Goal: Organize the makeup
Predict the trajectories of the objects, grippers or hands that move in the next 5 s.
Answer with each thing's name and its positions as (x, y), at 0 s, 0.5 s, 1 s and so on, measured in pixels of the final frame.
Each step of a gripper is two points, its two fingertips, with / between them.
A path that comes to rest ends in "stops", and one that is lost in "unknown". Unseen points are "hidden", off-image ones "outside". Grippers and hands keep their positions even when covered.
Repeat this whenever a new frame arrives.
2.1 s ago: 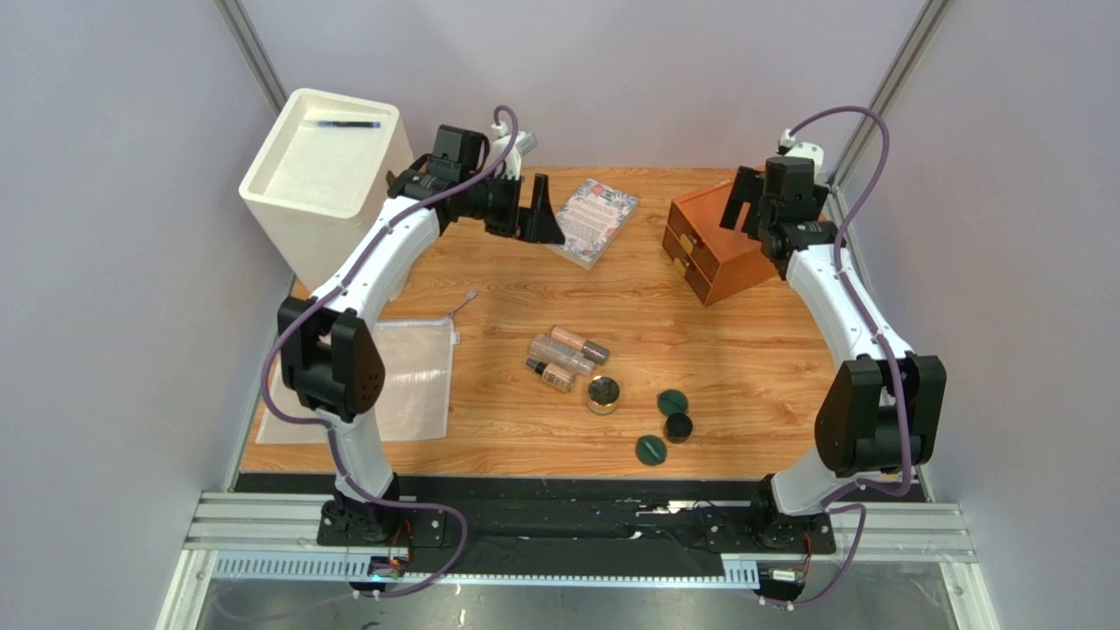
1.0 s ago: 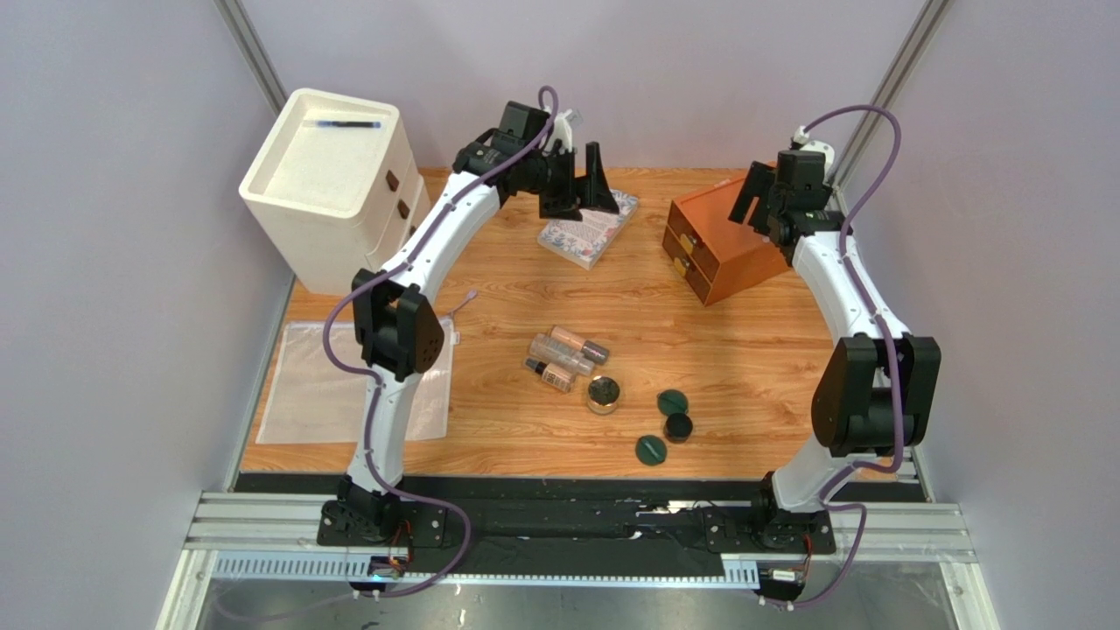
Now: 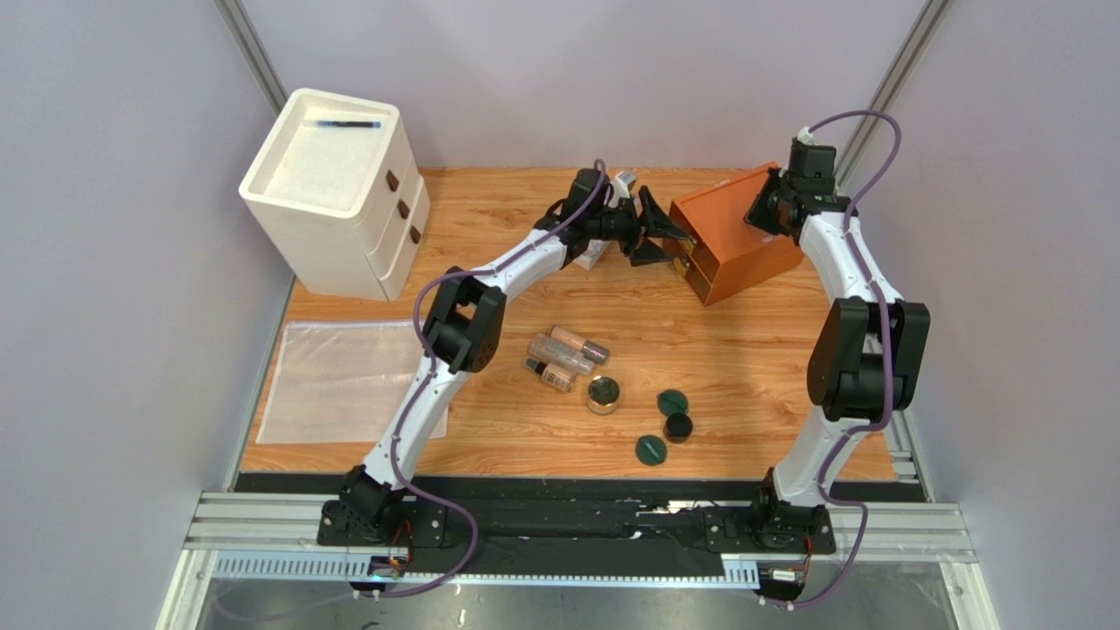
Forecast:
clear plastic drawer of orange box: (705, 243) (705, 243) (705, 243) (705, 243) (691, 246) (670, 253) stops
robot's left gripper: (674, 258)/(688, 238) (685, 252)/(693, 237) (689, 250)/(694, 239) (690, 248)/(694, 240) (664, 258)/(669, 251) (634, 271)/(640, 266) (600, 289)/(625, 278) (552, 308)/(585, 311) (541, 326)/(575, 341) (536, 323)/(568, 344) (566, 321)/(592, 346)

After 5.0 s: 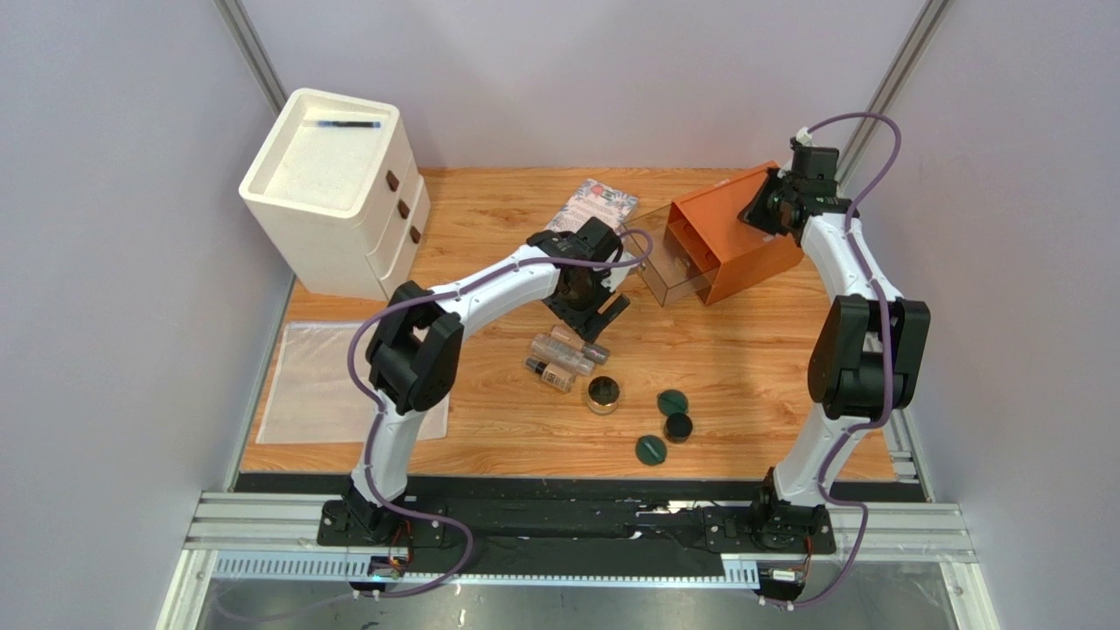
beige makeup tube with gray cap: (579, 343) (579, 343) (579, 341) (576, 327) (582, 265) (645, 205) (664, 235) (673, 256) (654, 259) stops
clear plastic bottle: (562, 355) (562, 355) (557, 366) (555, 447) (558, 456) stops
foundation bottle with black cap: (551, 373) (549, 374) (544, 386) (541, 478) (546, 486) stops
robot's left gripper: (565, 319)/(592, 343) (573, 331)/(596, 357) (579, 337)/(593, 353) (578, 331)/(584, 337) (585, 252)/(595, 258) (648, 190)/(657, 188) (665, 222)/(679, 213) (651, 225)/(673, 214) (555, 286)/(584, 303) (545, 385)/(558, 419) (536, 421)/(544, 457)

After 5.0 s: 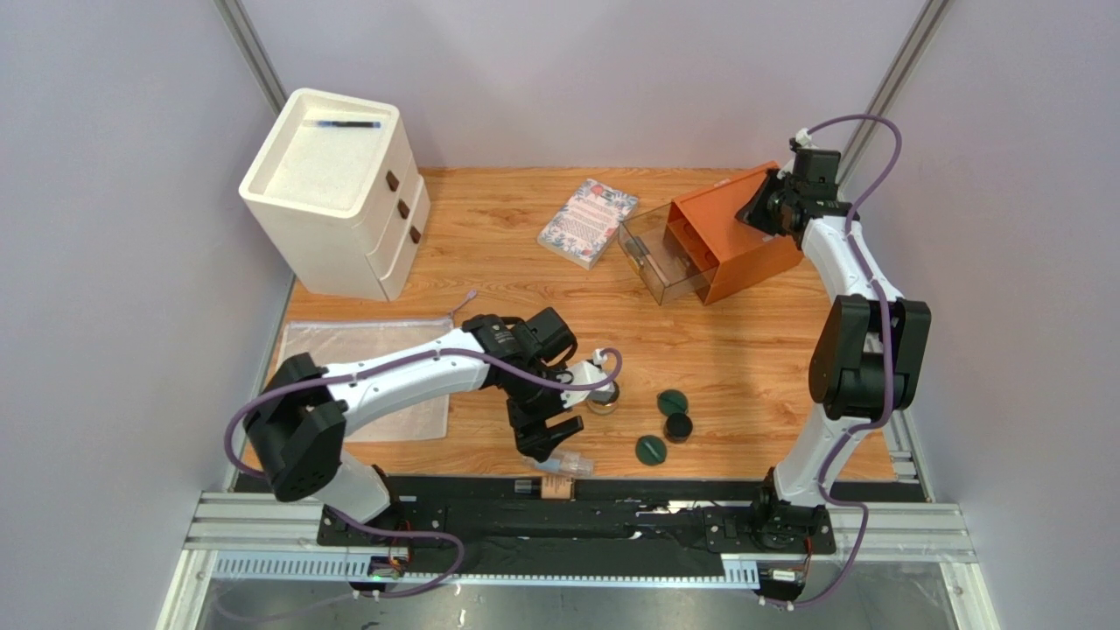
clear plastic bottle: (557, 460) (558, 455) (562, 441) (583, 404) (654, 299) (668, 209) (679, 226) (677, 264) (677, 257) stops
robot's left gripper: (536, 424)/(544, 460) (549, 433)/(555, 464) (550, 441)/(554, 457) (559, 408)/(564, 426) (642, 292)/(652, 308) (663, 217)/(677, 219) (678, 237)/(691, 234) (674, 221)/(693, 222) (653, 211)/(672, 222) (583, 309)/(601, 332) (558, 415)/(568, 445)

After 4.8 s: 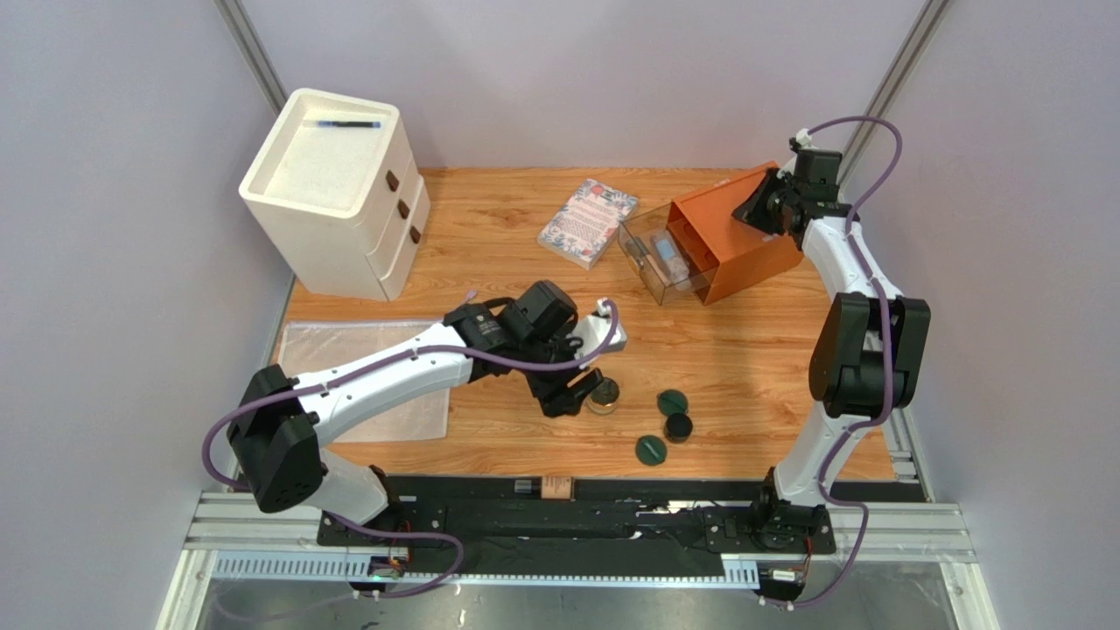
foundation bottle with black cap: (546, 486) (546, 486) (546, 486) (546, 486) (547, 486) (597, 486) stops
robot's left gripper: (565, 382)/(577, 411) (552, 450)/(560, 477) (524, 470)/(538, 493) (527, 482)/(538, 499) (529, 490)/(530, 492) (543, 494)/(543, 494) (570, 460)/(574, 469) (580, 459)/(583, 468) (567, 409)/(572, 417) (547, 460)/(547, 460) (548, 488)/(548, 488)
robot's right gripper: (737, 218)/(737, 218) (737, 219)/(737, 219) (734, 216)/(734, 216) (733, 214)/(733, 214) (729, 211)/(730, 211) (729, 210)/(729, 210) (729, 210)/(729, 210) (730, 209)/(730, 209) (749, 233)/(750, 233) (707, 339)/(707, 339) (669, 445)/(669, 445)

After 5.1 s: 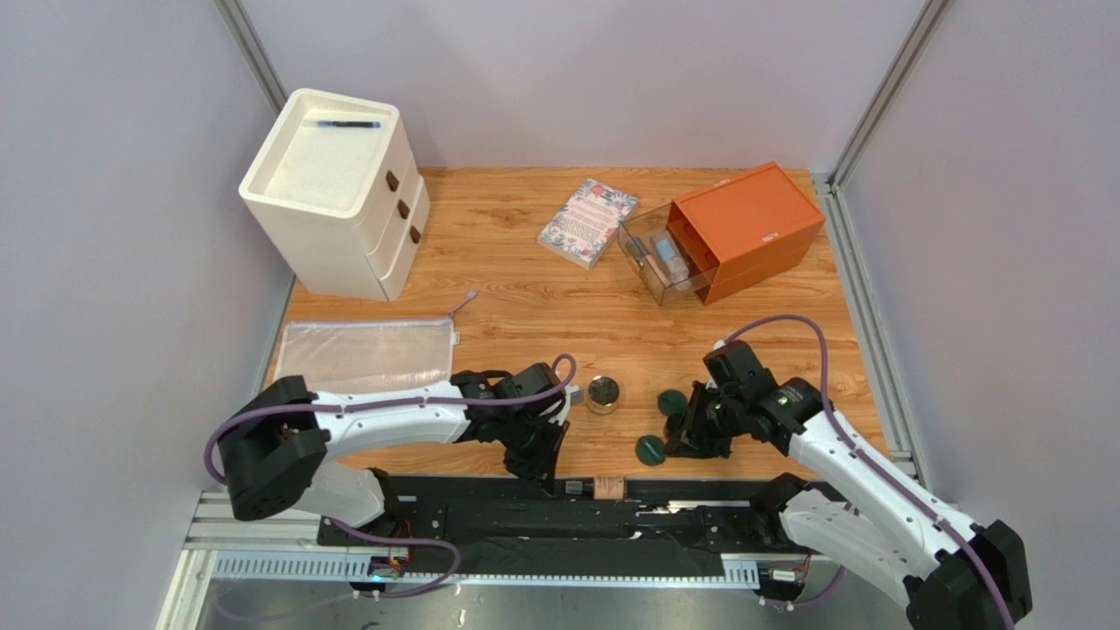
foundation bottle with black cap: (597, 486) (597, 486) (597, 486) (593, 486) (591, 486) (574, 489) stops
robot's left gripper: (552, 492)/(552, 492) (566, 504)/(566, 504) (570, 505)/(570, 505) (549, 490)/(549, 490) (559, 495)/(559, 495) (572, 471)/(572, 471) (562, 468)/(563, 469) (558, 470)/(564, 475) (550, 475)/(554, 481) (566, 482)/(569, 489) (569, 487)/(572, 496)
robot's right gripper: (665, 452)/(665, 452) (639, 478)/(639, 478) (631, 495)/(631, 495) (626, 494)/(626, 494) (620, 492)/(620, 492) (589, 461)/(589, 461) (589, 461)/(589, 461) (607, 474)/(607, 474) (615, 488)/(616, 488) stops

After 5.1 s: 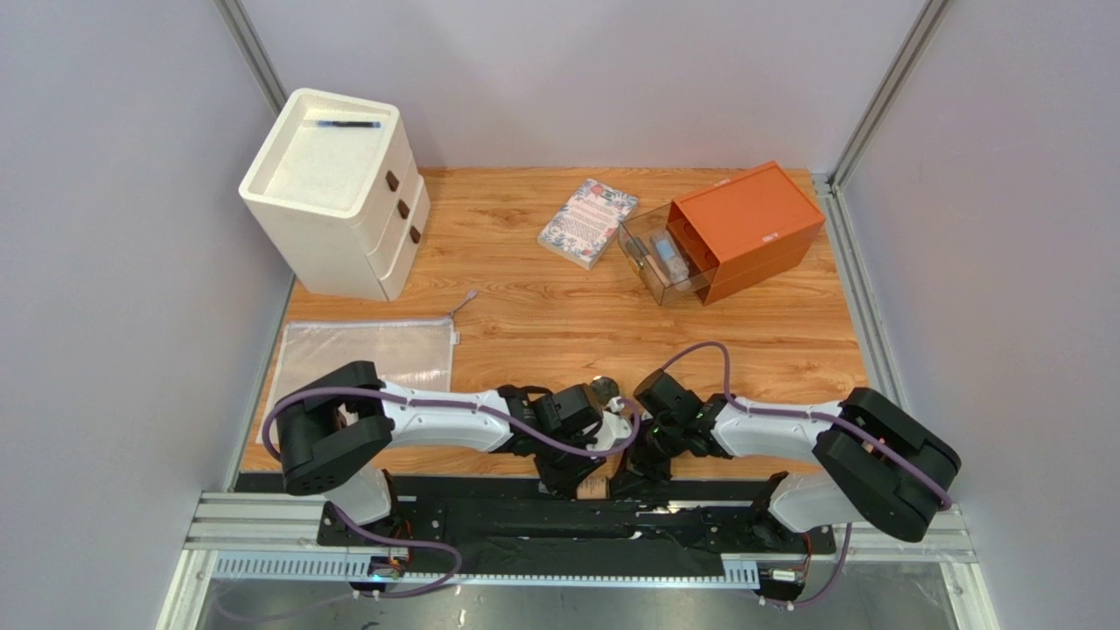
foundation bottle with black cap: (577, 486) (579, 486) (581, 486) (593, 492) (599, 495) (599, 495) (599, 495) (595, 493) (594, 486) (609, 456) (616, 404)
robot's left gripper: (569, 489)/(572, 497) (570, 491)/(573, 500) (571, 490)/(574, 498) (600, 494)/(601, 496) (607, 469)/(607, 469) (578, 471)/(583, 477) (530, 428)/(540, 431) (531, 431)/(542, 433) (529, 432)/(539, 434) (529, 432)/(539, 434) (543, 414)/(553, 417)
robot's right gripper: (609, 489)/(609, 489) (609, 491)/(610, 492) (611, 488)/(611, 488) (601, 451)/(601, 451) (598, 424)/(598, 424) (601, 433)/(618, 440) (592, 460)/(625, 459) (586, 489)/(620, 483) (583, 483)/(597, 480) (595, 456)/(610, 449) (605, 366)/(620, 363)

